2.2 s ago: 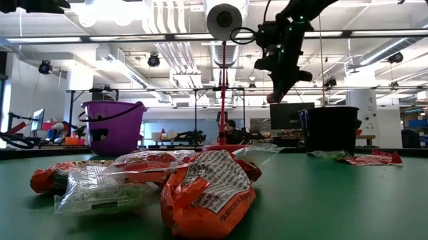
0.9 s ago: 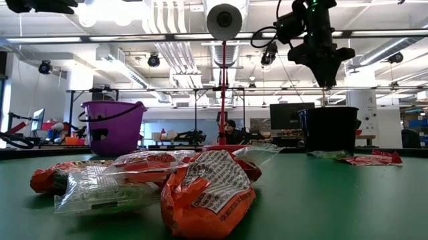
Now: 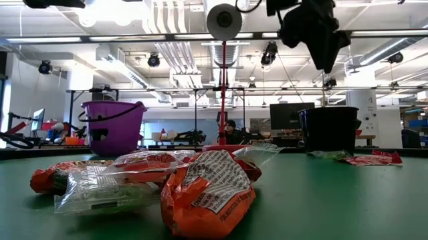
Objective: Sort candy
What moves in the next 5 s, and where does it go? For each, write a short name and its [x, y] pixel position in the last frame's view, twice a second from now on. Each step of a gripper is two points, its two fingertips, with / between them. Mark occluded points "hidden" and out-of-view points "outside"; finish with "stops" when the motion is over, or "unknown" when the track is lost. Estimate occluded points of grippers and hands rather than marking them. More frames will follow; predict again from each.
robot's left gripper: [86, 4]/outside [89, 5]/outside [89, 5]/outside [90, 3]/outside [91, 1]/outside [91, 1]/outside [92, 1]/outside outside outside outside outside
robot's right gripper: [322, 69]/[329, 72] [374, 69]/[387, 68] outside outside outside outside outside [373, 75]/[374, 76] [255, 25]/[255, 26] outside outside

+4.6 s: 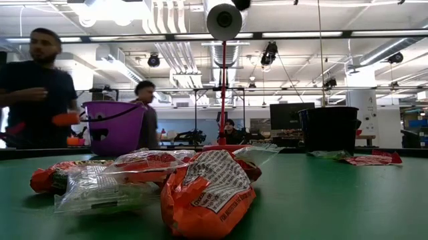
robot's left gripper: outside outside outside outside outside outside outside outside outside [79, 1]/outside outside
robot's right gripper: outside outside outside outside outside outside outside outside/[211, 4] [209, 6]/[214, 19] [199, 67]/[209, 75] [199, 118]/[212, 124]

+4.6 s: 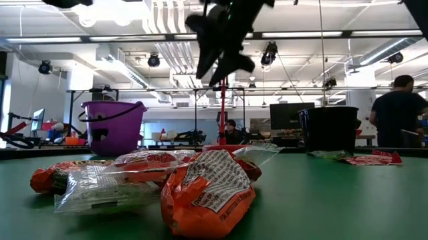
robot's left gripper: [88, 2]/outside outside [81, 5]/outside [79, 8]/outside [78, 10]/[71, 2] stops
robot's right gripper: [199, 82]/[210, 88] [200, 124]/[213, 129] [203, 148]/[217, 152] [212, 155]/[225, 157] [215, 145]/[229, 147] [207, 145]/[221, 148] [205, 144]/[219, 147] [208, 145]/[223, 148] [211, 160]/[226, 162] [229, 193]/[234, 193] [225, 156]/[225, 156]

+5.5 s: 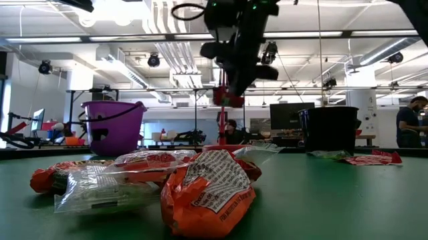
red candy packet with green spot: [228, 98] [244, 95] [259, 92] [269, 91] hidden hidden hidden hidden hidden hidden hidden
robot's left gripper: [93, 9]/[91, 5] [98, 6]/[99, 3] outside [95, 4]/outside [92, 10]/[95, 4] [88, 13]/[90, 1] [92, 14]/[93, 4] [93, 13]/[95, 1] stops
robot's right gripper: [234, 103]/[234, 103] [271, 90]/[271, 90] [279, 89]/[279, 89] [256, 87]/[256, 87] [228, 76]/[228, 76] [223, 77]/[224, 77] [209, 109]/[214, 115] [206, 141]/[209, 145] [205, 147]/[206, 148] [207, 162]/[208, 163] [207, 157]/[207, 157]

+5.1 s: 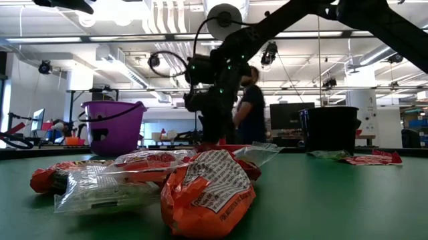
red candy packet: [207, 148] [167, 92] [152, 63] [147, 54] [144, 51] [150, 54] [153, 56] [153, 57] [153, 57] [130, 73] [110, 88]
robot's left gripper: [94, 12]/[96, 1] [94, 12]/[97, 1] [91, 26]/[100, 18] [97, 25]/[106, 16] [110, 40]/[120, 33] [119, 56]/[126, 50] [140, 62]/[144, 52] [151, 61]/[153, 53] [152, 58]/[152, 57] [131, 73]/[132, 72] [105, 87]/[105, 87]
robot's right gripper: [204, 150]/[204, 150] [172, 97]/[173, 97] [158, 60]/[158, 60] [152, 55]/[152, 55] [150, 52]/[150, 53] [156, 55]/[156, 55] [159, 57]/[159, 58] [159, 58]/[159, 58] [158, 56]/[160, 58] [162, 63]/[169, 70] [189, 88]/[195, 93]

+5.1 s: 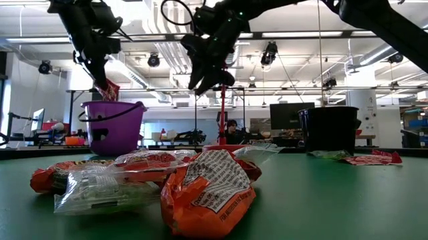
robot's left gripper: [104, 88]/[105, 88] [101, 89]/[103, 88] [107, 87]/[109, 84] [107, 87]/[109, 84] [107, 87]/[109, 84] [108, 87]/[110, 84] [110, 86]/[112, 83] [110, 86]/[112, 83] [112, 86]/[114, 83] stops
robot's right gripper: [191, 88]/[197, 94] [207, 91]/[212, 96] [264, 96]/[265, 100] [239, 121]/[232, 129] [184, 111]/[176, 116] [179, 120]/[168, 125] [179, 135]/[167, 138] [183, 160]/[170, 162] [183, 178]/[177, 179] [176, 159]/[176, 159] [158, 109]/[159, 109]

